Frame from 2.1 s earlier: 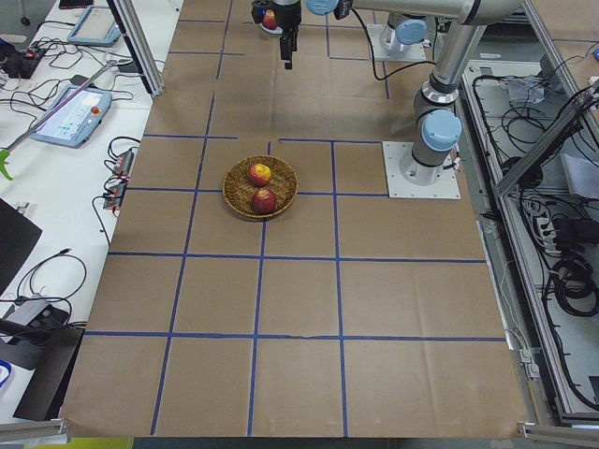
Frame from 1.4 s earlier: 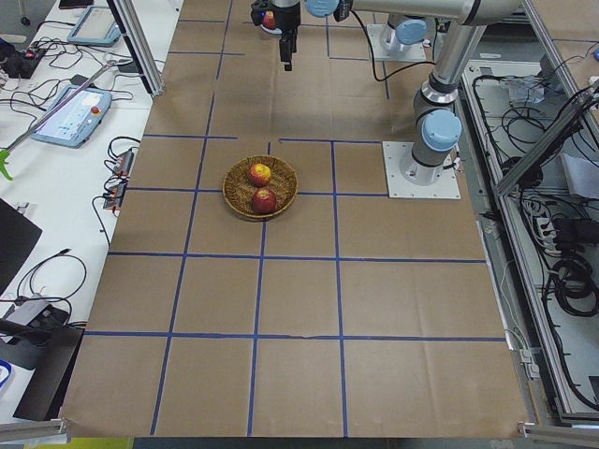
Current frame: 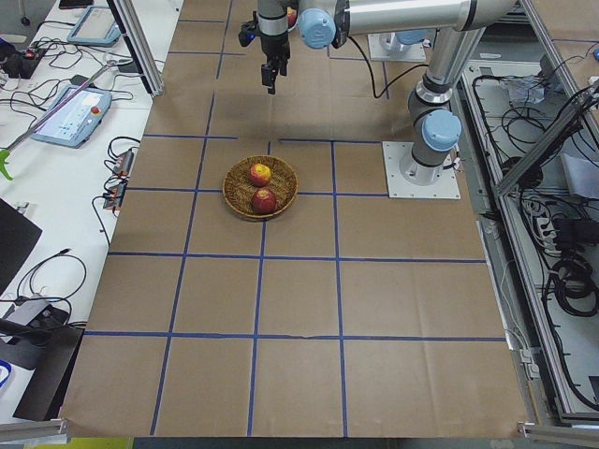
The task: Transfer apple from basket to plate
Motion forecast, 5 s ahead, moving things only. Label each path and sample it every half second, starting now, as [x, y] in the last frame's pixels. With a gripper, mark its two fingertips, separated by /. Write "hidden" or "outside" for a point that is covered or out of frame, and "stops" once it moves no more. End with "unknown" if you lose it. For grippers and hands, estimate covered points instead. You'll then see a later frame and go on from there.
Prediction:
red-yellow apple: [260, 175] [260, 175] [260, 175] [260, 175] [261, 175] [261, 162] [260, 127] [258, 91] [257, 70] [263, 75] [268, 79]
robot's left gripper: [273, 94]/[283, 77] [258, 140]/[273, 124] [249, 167]/[264, 151] [252, 181]/[266, 163] [257, 188]/[269, 170] [259, 183]/[267, 172] [259, 144]/[265, 134] [259, 101]/[262, 92] [257, 77]/[259, 69] [265, 82]/[267, 74] [268, 90]/[271, 82]

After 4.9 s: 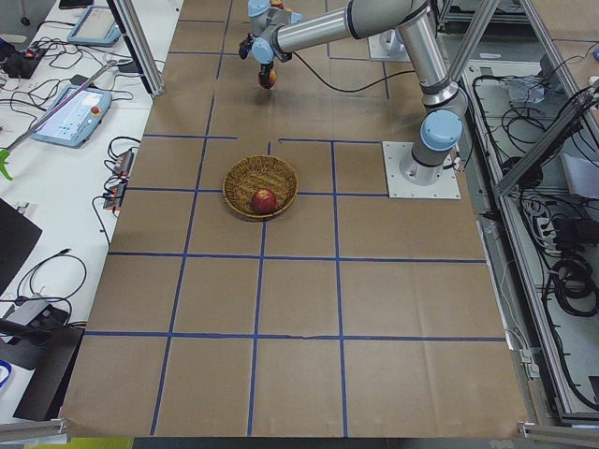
robot's left gripper: [268, 89]/[270, 81] [271, 94]/[273, 86] [270, 95]/[274, 83] [267, 83]/[271, 69] [269, 76]/[276, 60] [281, 69]/[288, 50] [281, 66]/[288, 47] [282, 62]/[290, 43] [284, 60]/[292, 42] [285, 61]/[293, 42] [290, 65]/[297, 46]
robot's right gripper: outside outside outside outside outside [280, 2]/outside [267, 28]/[271, 15] [258, 58]/[262, 44] [259, 78]/[263, 64] [265, 89]/[268, 74] [266, 90]/[269, 79]

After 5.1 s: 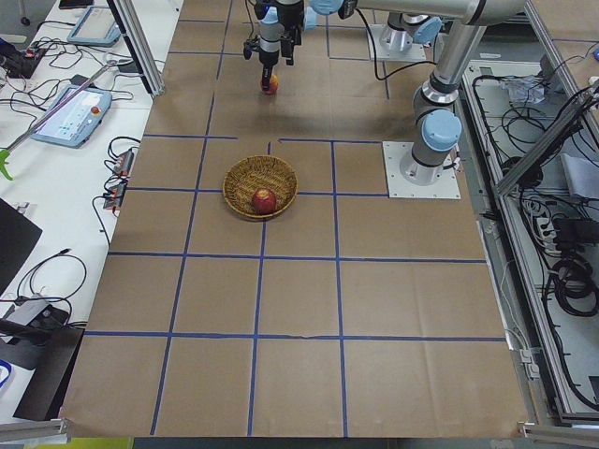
red-yellow apple: [270, 84] [261, 51] hidden hidden hidden hidden hidden hidden hidden hidden hidden
robot's right gripper: [266, 90]/[269, 80] [256, 66]/[258, 58] [258, 13]/[259, 5] outside outside [271, 3]/outside [271, 5]/outside [271, 2]/outside outside outside outside

